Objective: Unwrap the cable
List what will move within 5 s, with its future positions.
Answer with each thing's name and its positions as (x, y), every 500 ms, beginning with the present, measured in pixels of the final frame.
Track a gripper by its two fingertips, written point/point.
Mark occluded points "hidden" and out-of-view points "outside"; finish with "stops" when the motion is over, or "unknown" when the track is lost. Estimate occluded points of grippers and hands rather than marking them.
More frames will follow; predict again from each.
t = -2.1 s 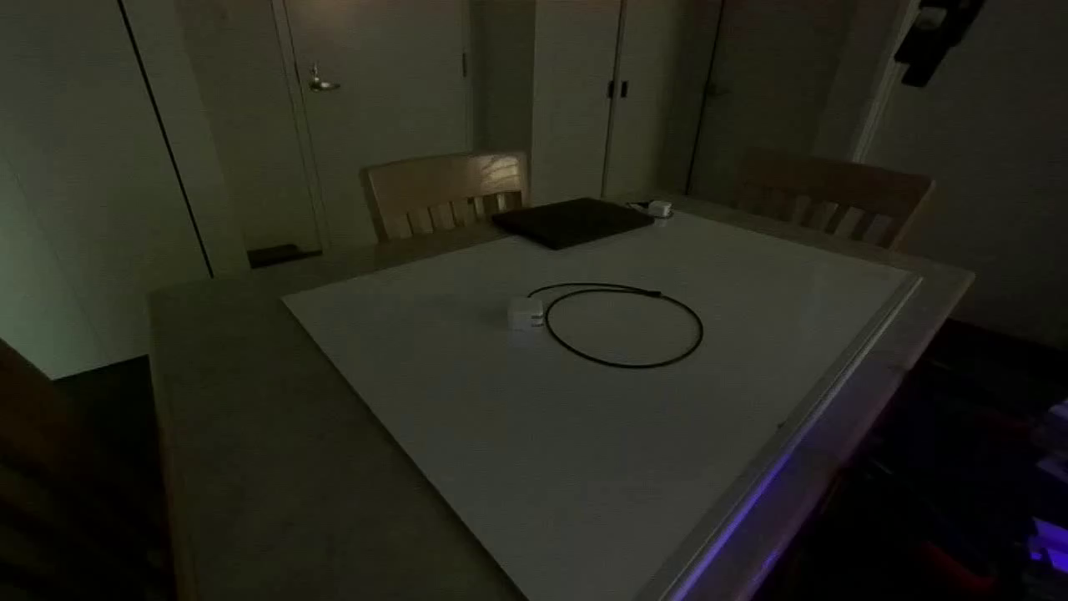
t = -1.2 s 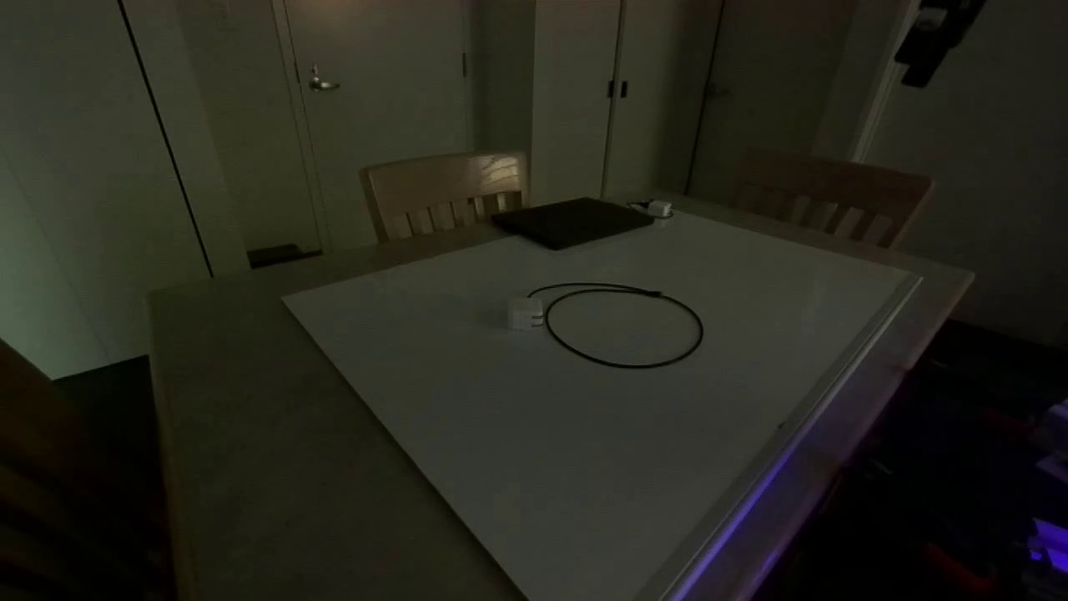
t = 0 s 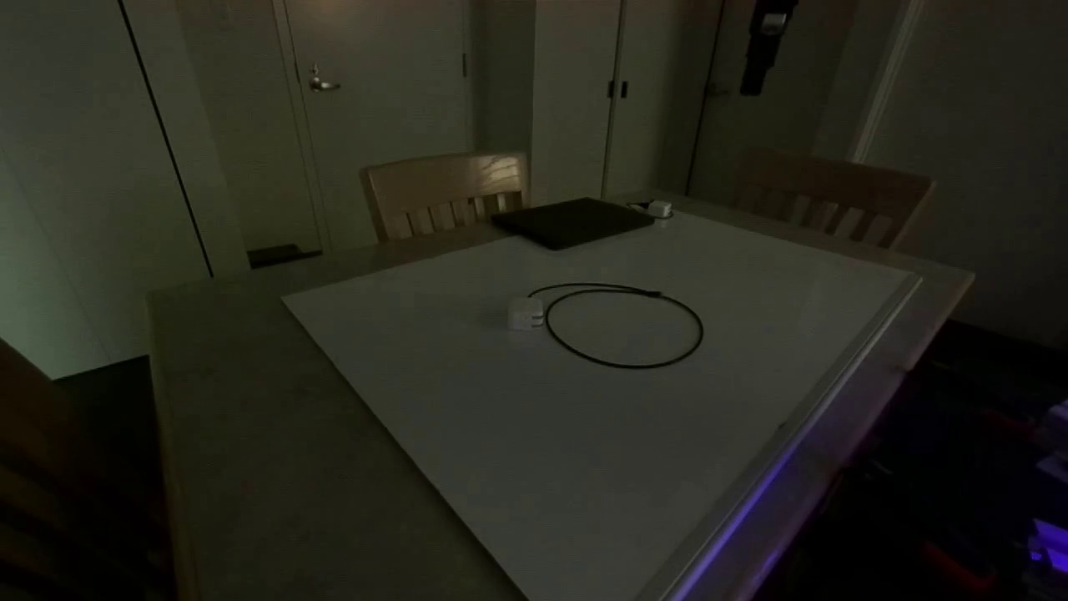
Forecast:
gripper: (746, 93)/(759, 69) (726, 102)/(742, 77) (709, 107)/(706, 78) (584, 173)/(531, 158) (552, 214)/(493, 213) (553, 218)/(488, 215) (554, 229)/(488, 227) (568, 246)/(503, 245) (568, 246)/(503, 246) (555, 252)/(492, 253) (544, 285)/(484, 289)

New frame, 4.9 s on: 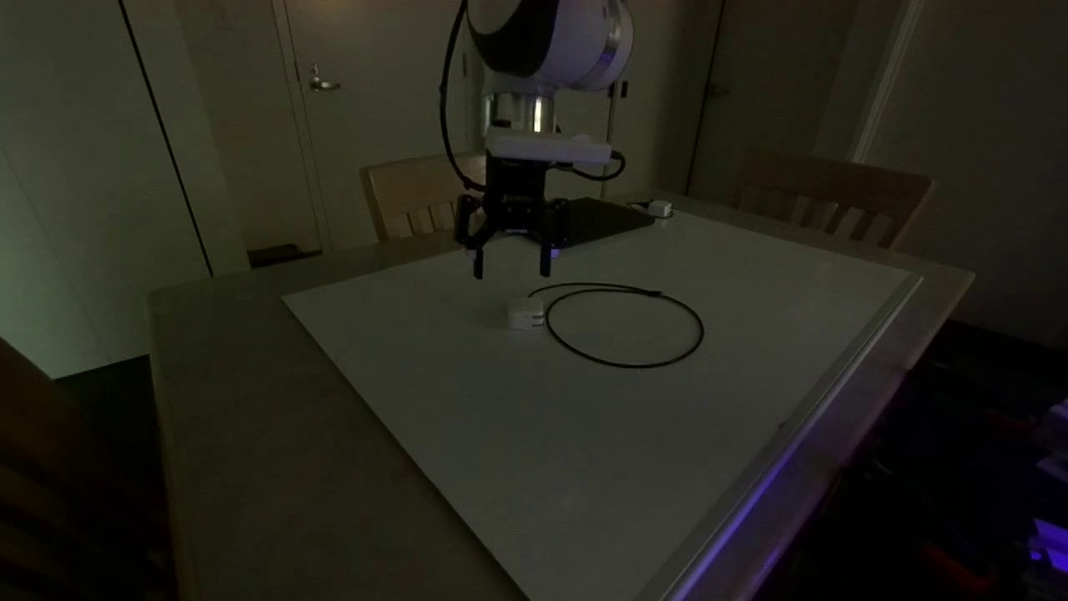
white power adapter: (526, 312) (526, 312) (526, 312) (526, 312) (526, 312) (523, 312) (524, 303) (528, 289) (530, 279) (554, 266) (573, 255)
gripper: (543, 275)/(483, 278) (550, 296)/(490, 300) (550, 297)/(491, 298) (550, 302)/(489, 302) (550, 314)/(489, 312) (538, 319)/(502, 318) (539, 311)/(505, 309) (553, 294)/(520, 291) (548, 286)/(518, 280) (568, 272)/(544, 260) (581, 270)/(559, 258)

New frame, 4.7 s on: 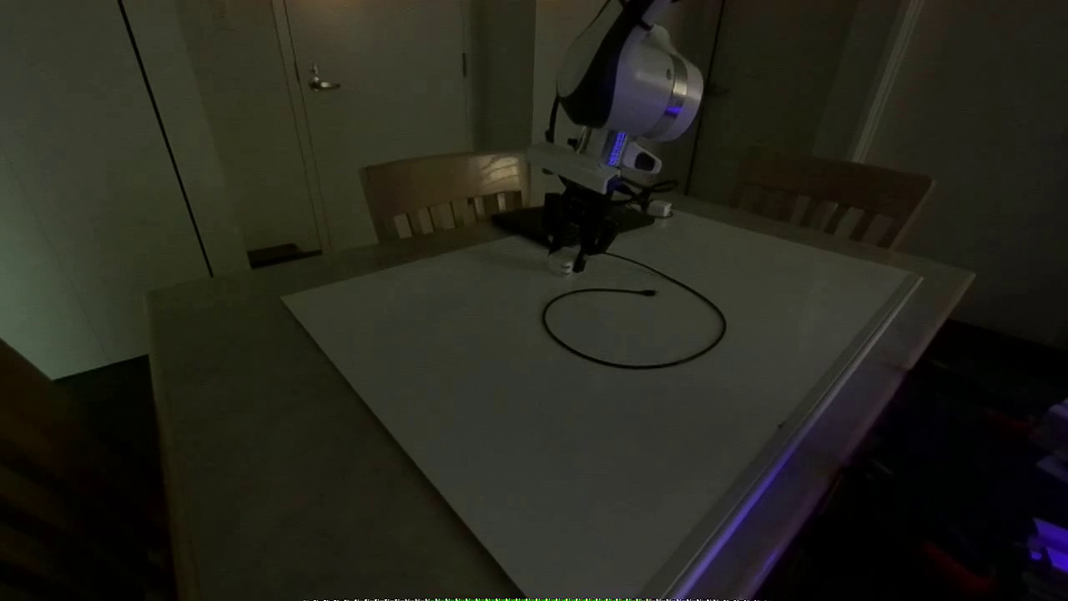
white power adapter: (562, 262) (578, 251) (597, 243) (629, 245) (643, 243) (673, 239) (731, 240) (754, 249) (770, 253) stops
black cable: (634, 312) (635, 310) (637, 310) (645, 314) (647, 313) (646, 313) (646, 316) (652, 320) stops
gripper: (578, 271)/(555, 259) (580, 266)/(561, 253) (598, 251)/(590, 236) (632, 253)/(631, 238) (634, 252)/(636, 237) (662, 243)/(673, 231) (717, 244)/(735, 235) (742, 250)/(767, 248) (759, 254)/(799, 261) (747, 255)/(795, 262) (737, 239)/(786, 242)

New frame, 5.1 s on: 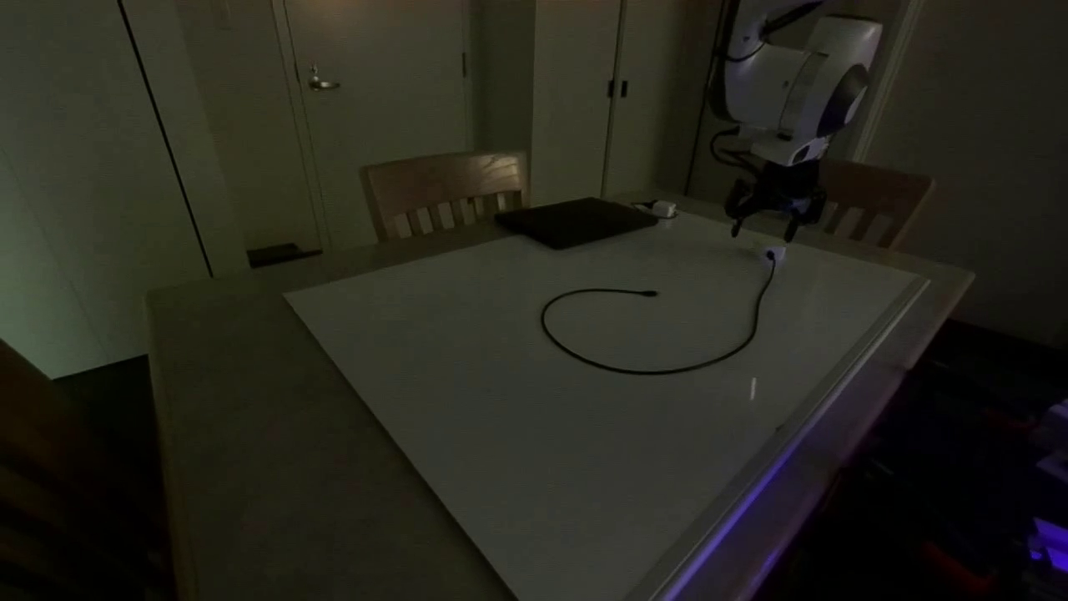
gripper: (739, 236)/(788, 239) (701, 212)/(744, 208) (679, 213)/(717, 206) (678, 239)/(700, 226) (677, 250)/(686, 239) (675, 267)/(676, 252) (672, 269)/(673, 254) (678, 291)/(674, 274) (685, 309)/(674, 287) (670, 307)/(653, 280) (663, 304)/(650, 284)

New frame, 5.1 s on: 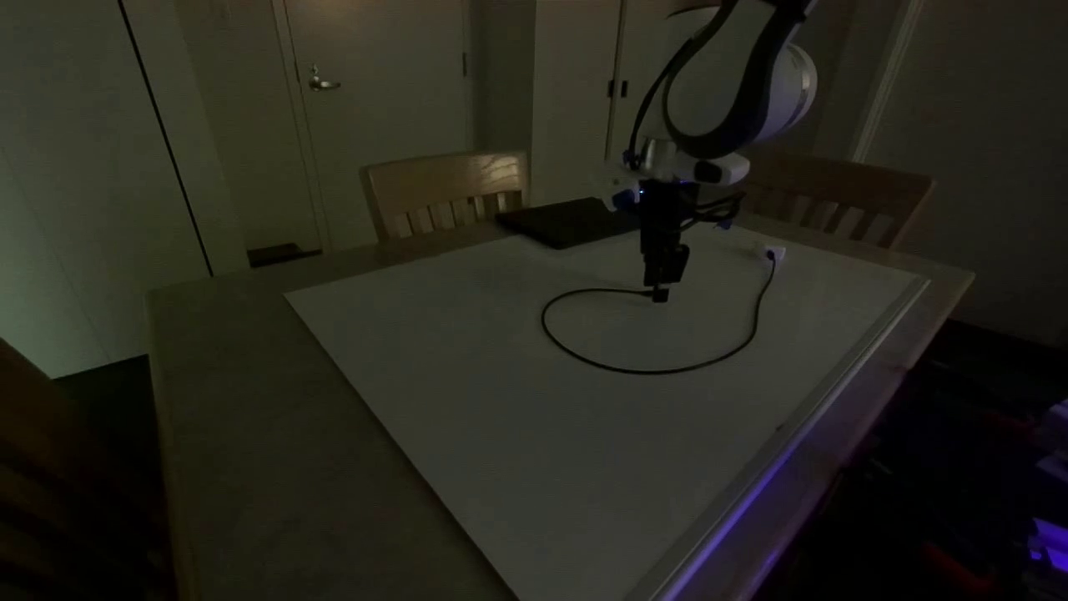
black cable: (657, 324) (657, 324) (657, 324) (657, 324) (656, 323) (654, 322) (642, 328) (637, 331) (633, 332) (624, 331) (614, 335)
gripper: (660, 300)/(650, 285) (650, 286)/(637, 266) (645, 294)/(628, 271) (648, 301)/(632, 281) (639, 291)/(632, 281) (636, 287)/(635, 285) (621, 292)/(619, 290) (595, 289)/(593, 287) (586, 280)/(583, 278) (528, 250)/(524, 248) (498, 256)/(495, 255)

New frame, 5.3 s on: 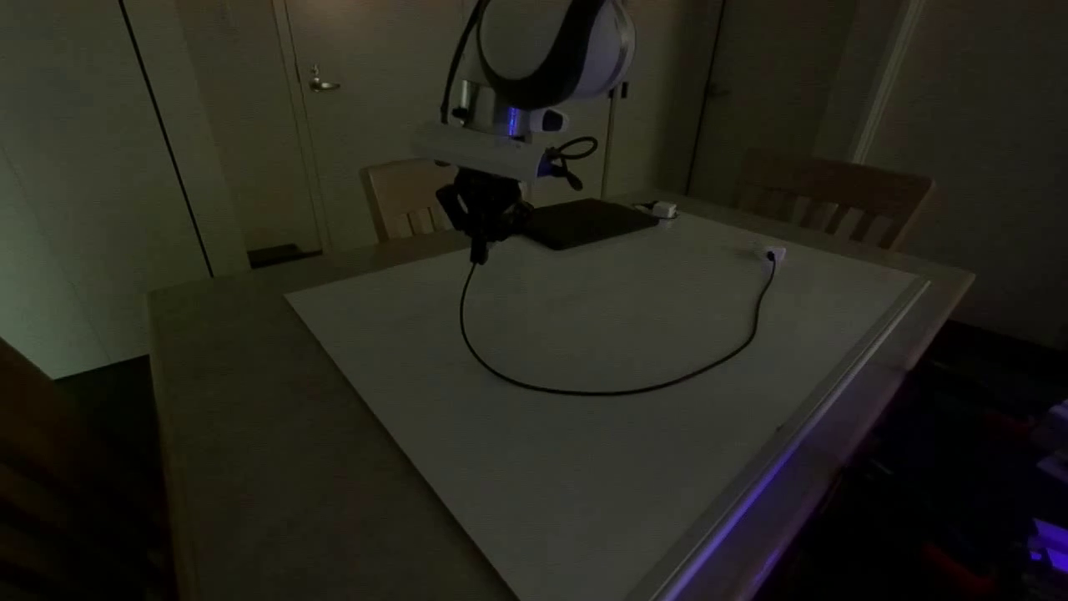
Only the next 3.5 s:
black cable: (611, 339) (606, 347) (601, 356) (587, 363) (577, 368) (567, 382) (580, 406) (576, 394)
gripper: (480, 260)/(476, 259) (444, 282)/(439, 282) (436, 284)/(431, 283) (384, 304)/(379, 305) (372, 316)/(367, 318) (342, 349)/(338, 351) (353, 393)/(351, 396) (347, 389)/(346, 391)

